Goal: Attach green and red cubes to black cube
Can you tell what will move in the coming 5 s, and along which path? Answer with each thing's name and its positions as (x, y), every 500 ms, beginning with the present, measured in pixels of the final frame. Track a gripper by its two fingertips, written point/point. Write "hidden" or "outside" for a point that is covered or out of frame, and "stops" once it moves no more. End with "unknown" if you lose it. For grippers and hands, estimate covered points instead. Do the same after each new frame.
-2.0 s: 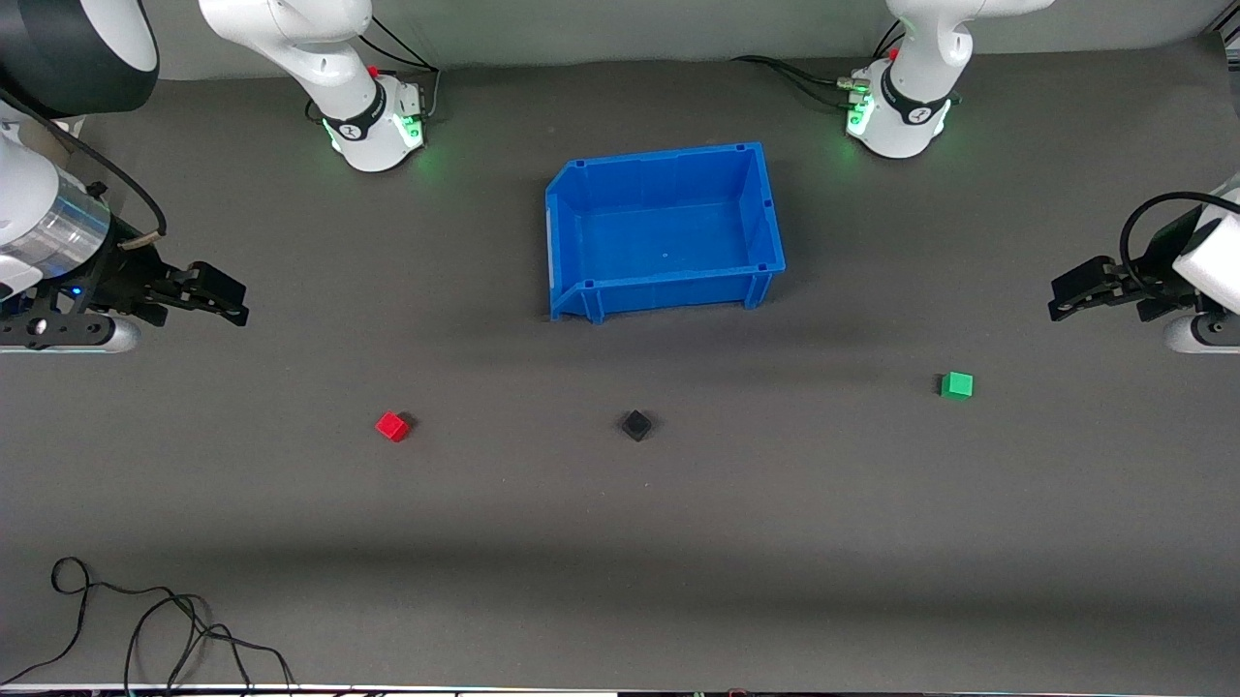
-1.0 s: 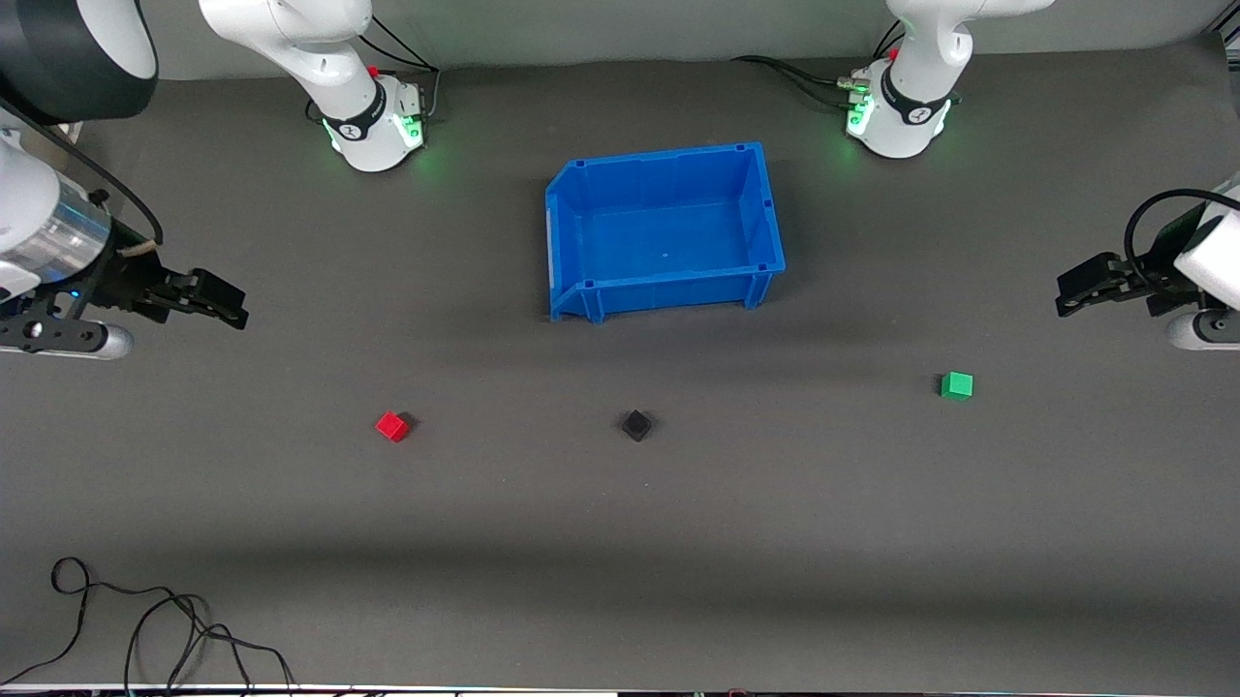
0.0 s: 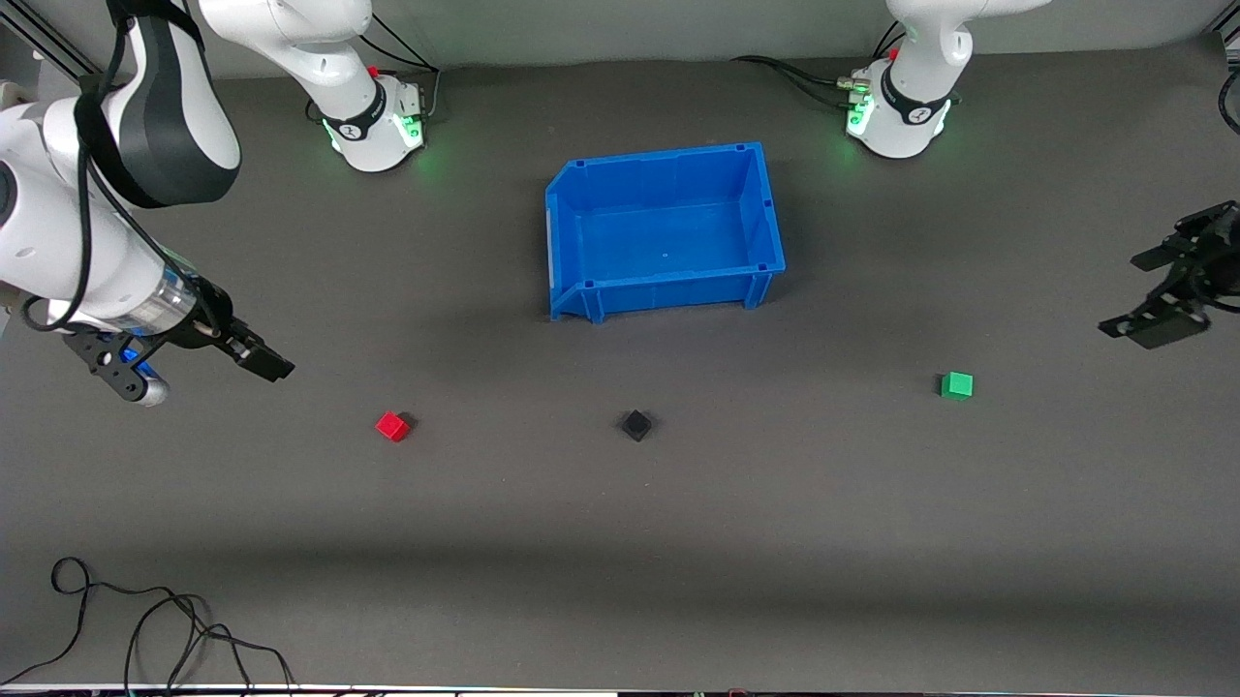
green cube: (957, 385) (957, 385) (957, 385) (957, 385) (957, 385) (957, 387) (937, 404) (896, 435) (802, 453) (721, 448) (681, 439)
robot's left gripper: (1106, 329)/(1135, 268) (1102, 351)/(1105, 289) (1039, 378)/(1033, 322) (999, 400)/(996, 349) (971, 411)/(970, 362) (962, 404)/(962, 372) (964, 407)/(962, 388) (931, 450)/(929, 428) (805, 472)/(806, 450) (717, 464)/(721, 444) (678, 451)/(683, 433)
robot's right gripper: (248, 332)/(290, 371) (309, 351)/(320, 407) (355, 382)/(352, 436) (390, 402)/(385, 449) (393, 403)/(389, 450) (385, 404)/(381, 451) (385, 407)/(379, 454) (387, 413)/(381, 451) (390, 427)/(388, 440) (394, 429)/(392, 445) (401, 412)/(393, 460)

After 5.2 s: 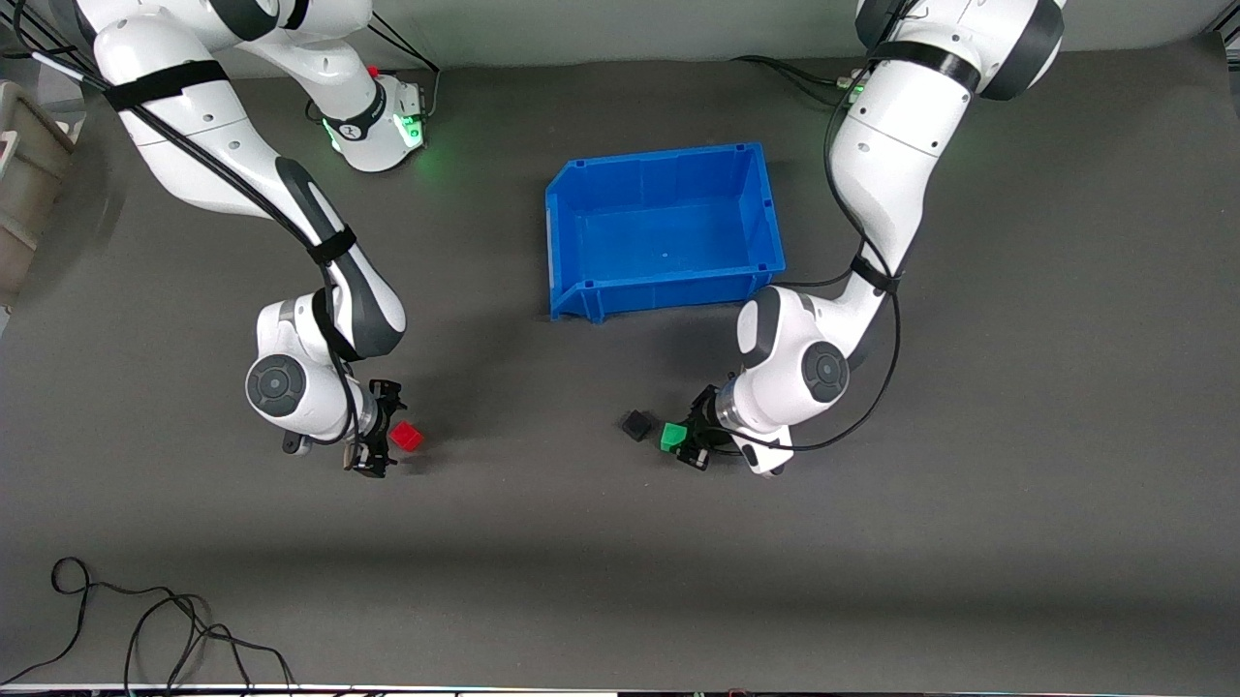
red cube: (405, 438) (405, 438) (415, 443) (537, 443) (590, 445) (612, 451) (619, 453) stops
black cube: (635, 424) (635, 424) (632, 422) (634, 423) (640, 439) (640, 449) stops
robot's left gripper: (673, 450)/(678, 432) (658, 451)/(663, 433) (650, 445)/(655, 427) (657, 440)/(660, 421) (671, 452)/(669, 432) (663, 457)/(659, 437) (666, 466)/(659, 430) (696, 484)/(686, 431) (780, 482)/(782, 425) (935, 436)/(962, 384) (1030, 364)/(1082, 329)
robot's right gripper: (402, 411)/(393, 461) (408, 420)/(399, 460) (411, 435)/(407, 455) (531, 437)/(533, 458) (586, 440)/(588, 461) (610, 445)/(611, 465) (615, 444)/(616, 465) (611, 432)/(613, 482) (500, 415)/(507, 469) (358, 350)/(387, 399) (255, 322)/(307, 353)

